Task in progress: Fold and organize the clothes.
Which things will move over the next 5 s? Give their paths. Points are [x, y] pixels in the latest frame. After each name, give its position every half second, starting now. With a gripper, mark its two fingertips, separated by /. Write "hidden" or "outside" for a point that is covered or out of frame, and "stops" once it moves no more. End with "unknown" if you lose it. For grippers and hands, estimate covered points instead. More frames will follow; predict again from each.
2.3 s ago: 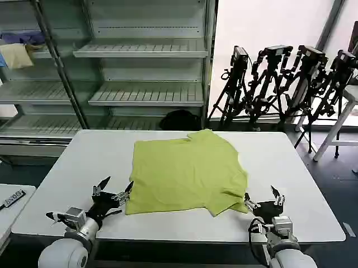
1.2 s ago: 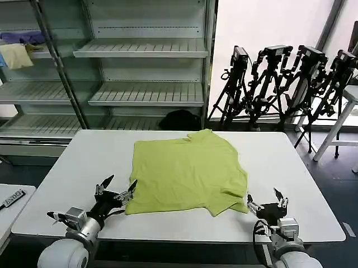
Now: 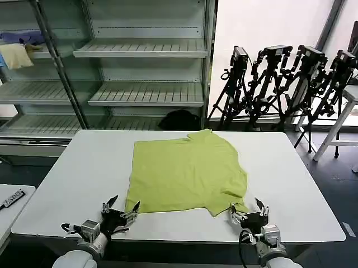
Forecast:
lime green T-shirt: [189, 175] [188, 174] [189, 175] [189, 175] [190, 174] [190, 169] [191, 164] [190, 162] [189, 160] stops
robot's left gripper: [119, 195]/[138, 200] [117, 199]/[136, 204] [124, 205]/[140, 209] [132, 207]/[140, 209] [137, 210]/[137, 210] [133, 197]/[133, 197] [132, 181]/[132, 181] [136, 168]/[136, 168] [135, 165]/[135, 165] [126, 163]/[144, 165] [126, 163]/[144, 166]
robot's right gripper: [231, 202]/[251, 198] [235, 203]/[235, 203] [236, 203]/[236, 203] [236, 202]/[236, 202] [235, 202]/[235, 202] [238, 189]/[238, 189] [238, 176]/[238, 176] [236, 166]/[236, 166] [229, 157]/[229, 157] [218, 154]/[236, 151] [226, 157]/[243, 154]

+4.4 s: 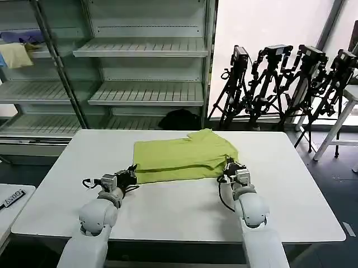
lime green T-shirt: [188, 158] [188, 158] [189, 158] [189, 158] [190, 158] [189, 159] [186, 166] [182, 178] [176, 188] [173, 191] [173, 191]
robot's left gripper: [126, 163]/[144, 165] [125, 163]/[142, 165] [130, 170]/[148, 173] [130, 175]/[147, 178] [140, 178]/[141, 179] [140, 175]/[140, 175] [132, 177]/[132, 177] [122, 195]/[122, 195] [113, 210]/[113, 210] [96, 209]/[118, 209] [91, 196]/[114, 196]
robot's right gripper: [219, 155]/[236, 152] [223, 155]/[241, 151] [232, 171]/[250, 168] [241, 173]/[241, 173] [238, 174]/[238, 174] [237, 176]/[237, 176] [236, 184]/[236, 184] [235, 196]/[235, 196] [232, 206]/[233, 206] [221, 211]/[242, 206] [224, 194]/[245, 190]

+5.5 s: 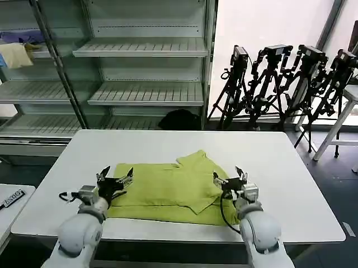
robot's left gripper: [112, 164]/[132, 166] [121, 153]/[138, 156] [113, 154]/[129, 157] [113, 160]/[129, 162] [113, 161]/[129, 162] [116, 163]/[127, 163] [122, 164]/[123, 164] [123, 158]/[123, 158] [124, 155]/[124, 155] [122, 163]/[123, 163] [119, 169]/[119, 169]
robot's right gripper: [213, 163]/[231, 159] [205, 149]/[221, 146] [200, 145]/[215, 142] [199, 148]/[214, 145] [197, 149]/[212, 145] [199, 151]/[206, 150] [201, 153]/[201, 153] [204, 149]/[204, 149] [205, 146]/[205, 146] [213, 164]/[213, 164] [215, 177]/[215, 177]

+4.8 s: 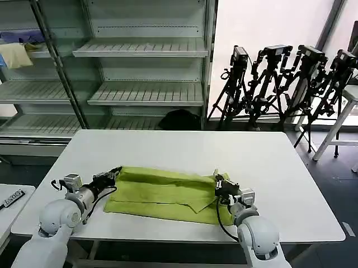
lime green T-shirt: [171, 195] [171, 198] [171, 200] [172, 201] [171, 202] [169, 202] [168, 202] [168, 202] [163, 201] [152, 198] [140, 195]
robot's left gripper: [120, 166]/[120, 166] [117, 172]/[118, 172] [117, 180]/[118, 180] [109, 181]/[126, 186] [106, 184]/[124, 189] [101, 178]/[121, 182] [93, 183]/[113, 183] [94, 188]/[114, 188] [106, 192]/[107, 192] [112, 193]/[112, 193] [85, 176]/[85, 176]
robot's right gripper: [215, 173]/[215, 173] [216, 179]/[216, 179] [217, 186]/[217, 186] [208, 197]/[226, 191] [206, 196]/[224, 189] [205, 189]/[223, 182] [214, 161]/[234, 157] [220, 150]/[241, 147] [222, 147]/[243, 145] [226, 147]/[247, 145] [229, 149]/[250, 148]

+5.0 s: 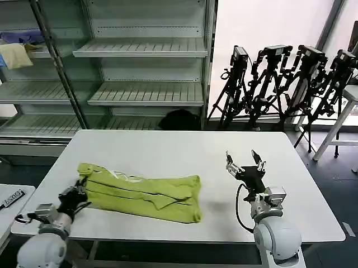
lime green T-shirt: [140, 195] [132, 194] [124, 193] [117, 193] [117, 194] [117, 194] [117, 194] [117, 194] [117, 194] [118, 194] [110, 191]
robot's left gripper: [85, 176]/[85, 176] [36, 161]/[36, 161] [88, 164]/[88, 164] [130, 177]/[130, 177] [132, 184]/[151, 186] [139, 189]/[157, 189] [87, 159]/[106, 157] [67, 185]/[86, 182] [67, 190]/[85, 186] [77, 188]/[95, 184] [90, 186]/[95, 185]
robot's right gripper: [229, 149]/[250, 148] [223, 156]/[243, 154] [223, 163]/[243, 161] [224, 165]/[244, 163] [224, 166]/[244, 164] [225, 165]/[245, 163] [225, 164]/[245, 162] stops

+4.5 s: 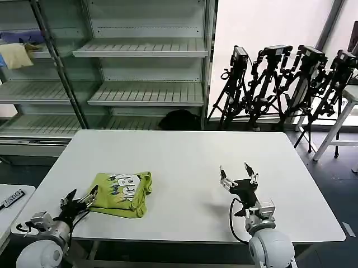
lime green T-shirt: [118, 194] [110, 191] [102, 187] [93, 183] [69, 168] [111, 178] [141, 181] [143, 181] [144, 181] [147, 182] [157, 185]
robot's left gripper: [77, 188]/[95, 184] [90, 186]/[95, 185] [96, 187]/[96, 187] [70, 168]/[70, 168] [55, 142]/[55, 142] [135, 170]/[135, 170] [164, 171]/[182, 176] [170, 165]/[188, 170] [132, 156]/[152, 159] [124, 160]/[144, 162] [123, 167]/[143, 168]
robot's right gripper: [222, 164]/[243, 161] [223, 163]/[243, 160] [222, 163]/[242, 160] [223, 163]/[243, 160] [225, 164]/[245, 161] [229, 167]/[249, 164] [224, 167]/[244, 164] [206, 173]/[226, 170] [175, 186]/[192, 183] [171, 189]/[171, 189] [167, 189]/[167, 189]

